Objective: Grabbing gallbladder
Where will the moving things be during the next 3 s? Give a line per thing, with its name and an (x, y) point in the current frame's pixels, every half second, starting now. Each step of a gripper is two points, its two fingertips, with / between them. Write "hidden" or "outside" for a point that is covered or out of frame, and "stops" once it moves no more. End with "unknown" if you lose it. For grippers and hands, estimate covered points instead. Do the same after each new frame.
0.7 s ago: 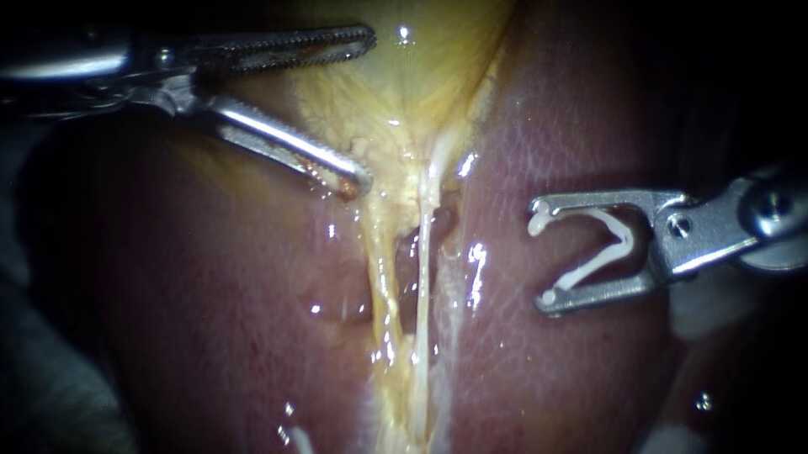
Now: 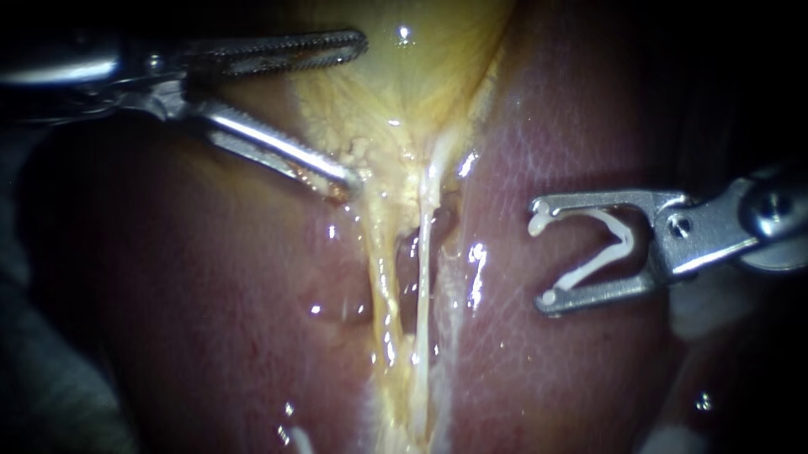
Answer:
left gripper: (365, 42)/(355, 189) (344, 68)/(337, 209) (325, 116)/(335, 234) (358, 134)/(363, 220) (360, 142)/(363, 204) (363, 150)/(362, 187) (365, 156)/(361, 174)

